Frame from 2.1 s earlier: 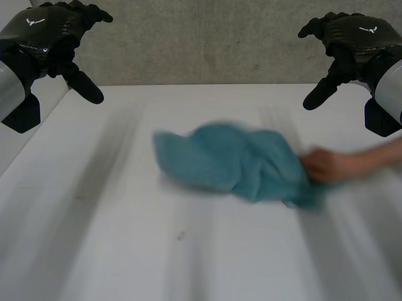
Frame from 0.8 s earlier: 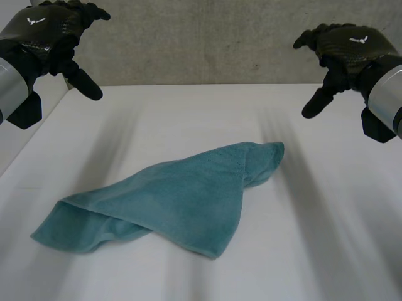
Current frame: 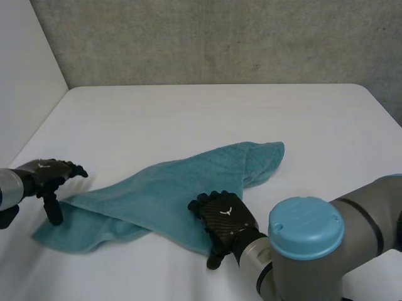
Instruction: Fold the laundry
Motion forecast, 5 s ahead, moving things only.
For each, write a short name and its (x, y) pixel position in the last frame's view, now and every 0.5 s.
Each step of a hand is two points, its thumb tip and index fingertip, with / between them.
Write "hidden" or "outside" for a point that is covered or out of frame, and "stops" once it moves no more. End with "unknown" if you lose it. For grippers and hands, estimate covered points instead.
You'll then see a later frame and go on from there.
teal towel: (168, 198) (165, 197) (179, 199) (204, 75) (207, 135) (207, 159) (205, 159) (203, 160) (202, 160) (202, 160) (208, 155)
left robot hand: (57, 222)/(86, 175) (82, 218)/(100, 176) (93, 204)/(116, 172) (62, 9)/(70, 0) (64, 80)/(70, 46) (72, 129)/(79, 89) (84, 166)/(93, 131) (96, 202)/(107, 172) (105, 203)/(112, 184) (109, 199)/(115, 181) (105, 185)/(111, 170)
right robot hand: (212, 266)/(190, 207) (241, 204)/(231, 168) (285, 182)/(277, 160) (314, 0)/(308, 0) (287, 132)/(279, 104) (291, 186)/(282, 149) (315, 189)/(306, 153) (339, 191)/(330, 157) (343, 193)/(334, 160) (343, 195)/(334, 161) (345, 192)/(337, 158)

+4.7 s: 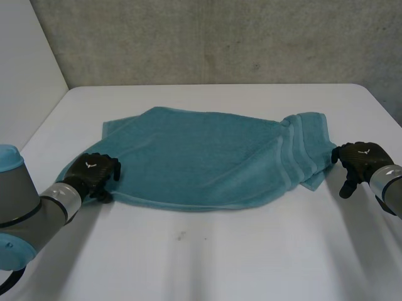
teal towel: (202, 160) (211, 152) (215, 149) (213, 148) (210, 147) (210, 147) (212, 148) (213, 149) (212, 146) (211, 143) (214, 140)
left robot hand: (109, 199)/(116, 179) (102, 176)/(107, 165) (100, 157)/(106, 144) (101, 157)/(106, 144) (101, 157)/(106, 144) (101, 157)/(106, 145) (99, 158)/(104, 146) (98, 153)/(102, 140) (99, 128)/(100, 116) (105, 139)/(108, 129) (113, 120)/(119, 108)
right robot hand: (343, 195)/(334, 162) (347, 190)/(339, 156) (322, 209)/(312, 181) (315, 199)/(307, 175) (308, 189)/(302, 169) (309, 184)/(304, 167) (323, 160)/(318, 148) (312, 172)/(307, 155) (246, 188)/(239, 156) (267, 168)/(264, 150) (295, 133)/(288, 118)

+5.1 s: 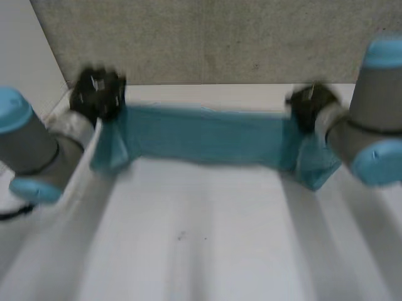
teal towel: (215, 139) (214, 85) (223, 149) (224, 150) (224, 150) (223, 152) (222, 153) (222, 153) (225, 151) (220, 101) (215, 52)
left robot hand: (115, 114)/(121, 102) (96, 73)/(100, 60) (106, 141)/(111, 129) (98, 138)/(102, 128) (99, 140)/(103, 129) (102, 155)/(106, 142) (106, 180)/(111, 164) (101, 194)/(107, 177) (84, 194)/(91, 177) (72, 123)/(79, 109) (60, 52)/(67, 41)
right robot hand: (300, 125)/(291, 110) (308, 111)/(297, 92) (311, 185)/(299, 151) (329, 207)/(325, 170) (317, 199)/(319, 172) (325, 190)/(328, 169) (346, 181)/(346, 162) (361, 175)/(360, 158) (367, 172)/(367, 157) (376, 111)/(374, 96) (384, 50)/(380, 36)

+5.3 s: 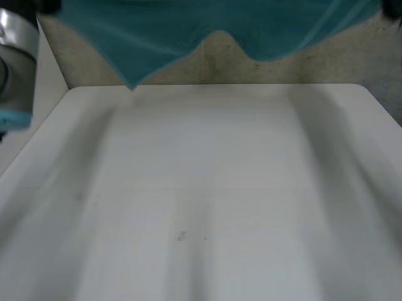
teal towel: (212, 22) (218, 101) (222, 145) (226, 161) (232, 179) (230, 165) (228, 151) (234, 157) (248, 168) (254, 165) (254, 164)
left robot hand: (53, 9)/(60, 0) (85, 104)/(87, 91) (92, 143)/(93, 130) (77, 171)/(80, 157) (67, 202)/(73, 188) (81, 187)/(86, 174) (95, 173)/(99, 160) (82, 188)/(87, 175) (104, 153)/(114, 134) (128, 139)/(142, 105) (135, 156)/(146, 106)
right robot hand: (389, 14)/(384, 0) (351, 131)/(348, 110) (340, 179)/(345, 160) (339, 174)/(347, 157) outside outside outside outside (401, 154)/(395, 137) (384, 142)/(376, 119) (391, 164)/(385, 134)

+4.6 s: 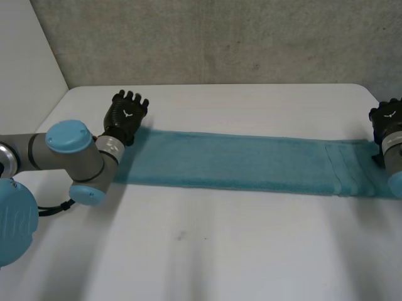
teal towel: (254, 164) (254, 164) (256, 163) (258, 163) (252, 164) (236, 165) (221, 166) (217, 166) (217, 166) (221, 168) (231, 171)
left robot hand: (132, 138)/(146, 102) (135, 160)/(146, 107) (137, 173)/(147, 114) (138, 180)/(148, 121) (133, 179)/(142, 121) (120, 168)/(125, 108) (106, 156)/(108, 96) (110, 159)/(113, 98) (118, 164)/(122, 105) (130, 166)/(136, 106) (154, 161)/(164, 99)
right robot hand: (379, 139)/(372, 115) (394, 170)/(388, 139) outside outside outside outside (146, 168)/(155, 148) (229, 180)/(229, 151) (290, 193)/(284, 158) (284, 195)/(277, 159) (270, 188)/(259, 145)

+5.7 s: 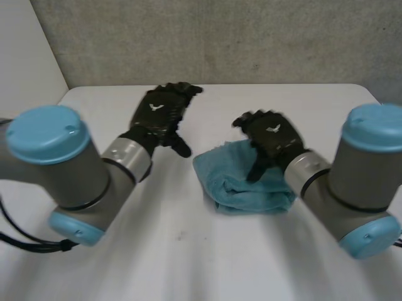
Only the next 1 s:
left robot hand: (188, 154)/(202, 90) (215, 189)/(222, 133) (194, 154)/(202, 89)
right robot hand: (251, 179)/(234, 124) (261, 189)/(253, 145) (292, 134)/(291, 78)

